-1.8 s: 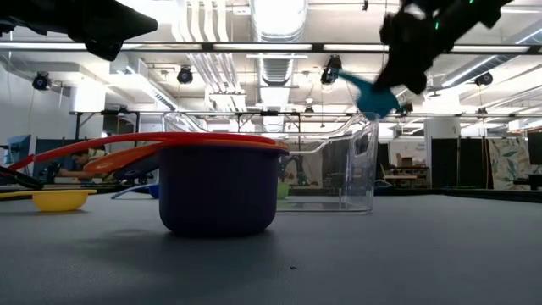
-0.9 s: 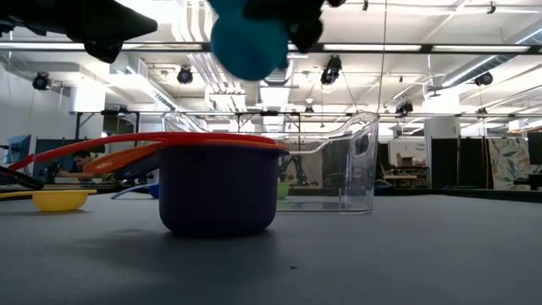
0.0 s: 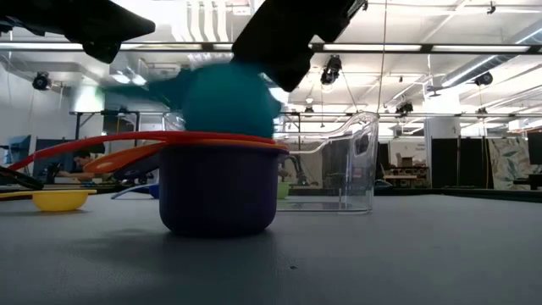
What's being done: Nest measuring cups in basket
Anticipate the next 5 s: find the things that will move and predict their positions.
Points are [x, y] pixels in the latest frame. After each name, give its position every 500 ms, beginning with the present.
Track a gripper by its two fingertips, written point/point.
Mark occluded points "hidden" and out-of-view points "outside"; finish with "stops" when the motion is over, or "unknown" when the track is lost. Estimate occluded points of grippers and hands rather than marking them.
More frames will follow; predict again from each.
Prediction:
teal measuring cup: [216, 102] [198, 154] stops
green measuring cup: [274, 190] [274, 190] [274, 190] [274, 190] [274, 190] [274, 190] [274, 190] [271, 188] [264, 173] [242, 102] [200, 42]
robot's left gripper: [153, 26]/[153, 26] [153, 26]/[153, 26] [156, 32]/[156, 32] [182, 38]/[182, 38] [231, 80]/[231, 76] [265, 151]/[268, 146] [256, 184]/[262, 180] [258, 185]/[261, 184] [260, 170]/[260, 169] [239, 102]/[239, 102] [193, 46]/[193, 46]
robot's right gripper: [246, 44]/[243, 55] [239, 27]/[236, 44] [274, 78]/[275, 83] [310, 51]/[309, 55] [329, 68]/[329, 73] [332, 66]/[331, 71] [337, 55]/[335, 60] [337, 55]/[335, 60] [337, 55]/[335, 60] [333, 71]/[333, 74] [335, 59]/[335, 63]

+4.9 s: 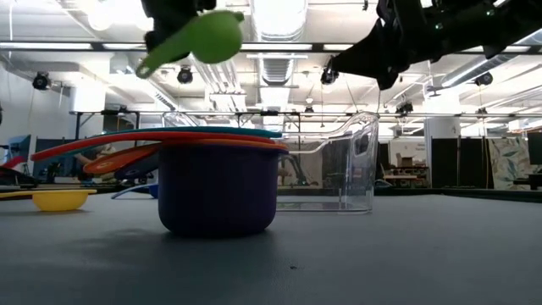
green measuring cup: [202, 40] [192, 49] [189, 70] [194, 108] [200, 147] stops
blue measuring cup: [153, 191] [153, 191] [153, 191] [153, 191] [153, 191] [153, 191] [153, 191] [153, 191] [149, 185] [158, 139] [176, 69]
robot's left gripper: [205, 49]/[205, 49] [182, 68]/[182, 68] [207, 63]/[207, 62] [204, 105]/[205, 102] [205, 67]/[204, 51] [161, 95]/[163, 94] [157, 150]/[160, 150] [163, 176]/[166, 180] [153, 194]/[154, 196] [160, 136]/[160, 136] [173, 18]/[173, 18]

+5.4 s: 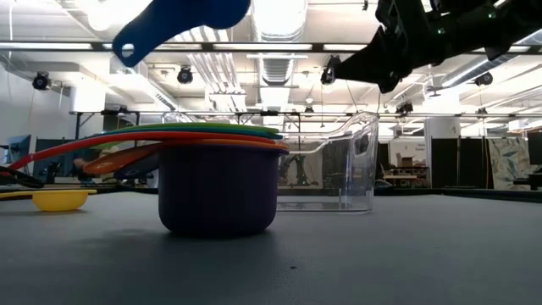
blue measuring cup: [191, 13] [193, 26] [191, 42] [183, 57] [180, 68] [198, 81] [193, 103] [193, 133] [193, 140] stops
robot's left gripper: outside [181, 62]/[181, 62] [199, 31]/[199, 31] [181, 72]/[178, 71] [187, 69]/[183, 68] [203, 72]/[198, 70] [219, 78]/[199, 71] [201, 98]/[181, 88] [141, 50]/[132, 37] [46, 161]/[38, 157] [24, 192]/[5, 194]

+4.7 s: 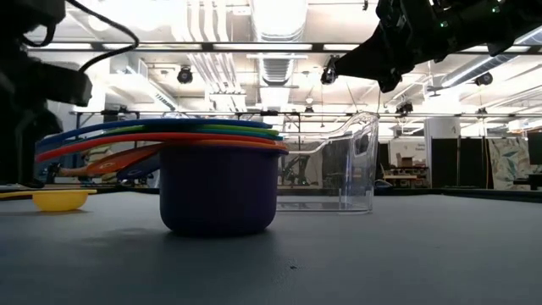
yellow measuring cup: [53, 199] [53, 199] [71, 169] [142, 77] [193, 58] [190, 102] [184, 126] [184, 127] [184, 127] [185, 124] [196, 127]
red measuring cup: [195, 164] [195, 164] [195, 164] [195, 164] [195, 164] [195, 164] [195, 164] [195, 164] [195, 164] [195, 164] [207, 165]
robot's left gripper: [24, 184]/[13, 183] [18, 205]/outside [28, 189]/[17, 191] [126, 67]/[123, 56] [168, 88]/[159, 83] [152, 104]/[138, 97] [155, 103]/[125, 95] [137, 60]/[111, 29] [103, 119]/[96, 111] [119, 143]/[119, 143] [125, 159]/[125, 159]
robot's right gripper: [337, 65]/[337, 68] [337, 65]/[337, 68] [337, 65]/[337, 68] [337, 65]/[337, 68] [337, 66]/[337, 69] [338, 67]/[338, 70] [338, 67]/[338, 70] [342, 1]/[340, 6] outside [192, 12]/[192, 12] [162, 158]/[162, 158]

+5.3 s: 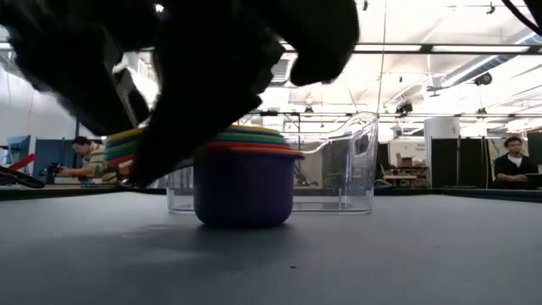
robot's left gripper: [130, 137]/[130, 137] [131, 135]/[131, 135] [130, 122]/[130, 122] [137, 98]/[137, 98] [141, 88]/[135, 79] [141, 101]/[128, 85] [140, 82]/[125, 63] [137, 58]/[122, 38] [137, 60]/[122, 39] [137, 66]/[122, 47] [139, 118]/[125, 107]
robot's right gripper: [169, 155]/[169, 155] [186, 132]/[186, 132] [218, 36]/[218, 36] [291, 21]/[289, 26] [270, 61]/[260, 77] [251, 127]/[244, 131] [270, 66]/[261, 78] [276, 51]/[266, 65] [278, 55]/[268, 68] [272, 61]/[263, 74] [266, 98]/[258, 105]

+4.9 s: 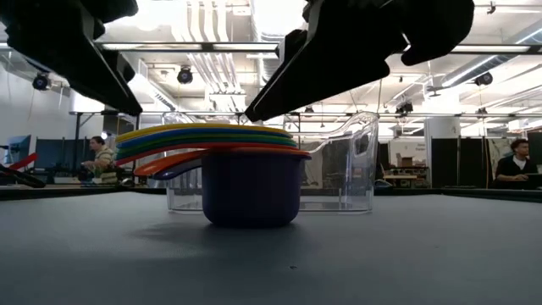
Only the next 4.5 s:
teal measuring cup: [233, 158] [236, 157] [239, 155] [242, 153] [236, 161] [230, 165] [227, 164] [228, 166] [210, 171] [175, 182]
green measuring cup: [230, 150] [233, 148] [237, 147] [240, 145] [232, 153] [224, 158] [222, 156] [223, 158] [206, 165] [175, 179]
blue measuring cup: [228, 142] [231, 140] [234, 138] [237, 136] [227, 143] [219, 144] [217, 143] [217, 144] [204, 154] [178, 175]
yellow measuring cup: [222, 134] [225, 131] [228, 129] [231, 126] [218, 124] [212, 122] [210, 122] [210, 123] [202, 137] [187, 165]
red measuring cup: [234, 166] [237, 165] [240, 163] [243, 162] [237, 168] [232, 171] [229, 170] [229, 172] [212, 177] [180, 186]
orange measuring cup: [240, 175] [242, 173] [245, 172] [248, 170] [245, 171] [241, 171] [237, 170] [235, 170] [217, 173] [182, 178]
purple measuring cup: [246, 186] [249, 185] [251, 184] [253, 183] [252, 184] [250, 184] [247, 184] [245, 184] [231, 183] [205, 180]
robot's left gripper: [137, 112]/[124, 100] [141, 118]/[128, 107] [141, 112]/[128, 100] [141, 105]/[126, 90] [145, 97]/[131, 79] [169, 91]/[163, 75] [169, 92]/[163, 76] [166, 85]/[163, 79] [171, 134]/[171, 134] [169, 131]/[169, 131]
robot's right gripper: [266, 96]/[258, 103] [268, 135]/[261, 135] [270, 146]/[263, 143] [275, 151]/[270, 148] [287, 132]/[280, 133] [289, 122]/[286, 122] [287, 121]/[282, 122] [287, 120]/[281, 122] [285, 118]/[279, 120] [262, 67]/[257, 71]

